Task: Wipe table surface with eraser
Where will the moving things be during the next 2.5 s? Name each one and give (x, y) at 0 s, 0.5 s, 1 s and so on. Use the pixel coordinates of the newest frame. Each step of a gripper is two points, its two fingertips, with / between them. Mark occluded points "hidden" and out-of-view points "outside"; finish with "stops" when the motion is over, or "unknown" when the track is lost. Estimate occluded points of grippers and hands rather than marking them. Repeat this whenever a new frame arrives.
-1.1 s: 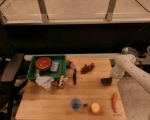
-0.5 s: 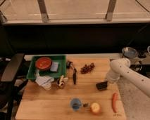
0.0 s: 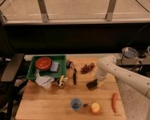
black eraser: (92, 85) (91, 78) (96, 75) (95, 79) (93, 83) (91, 86)
robot's right gripper: (96, 84)/(96, 84) (95, 78)/(94, 77) (100, 75)/(99, 75) (107, 79)/(106, 78) (105, 85)/(105, 84) (96, 86)/(95, 85)

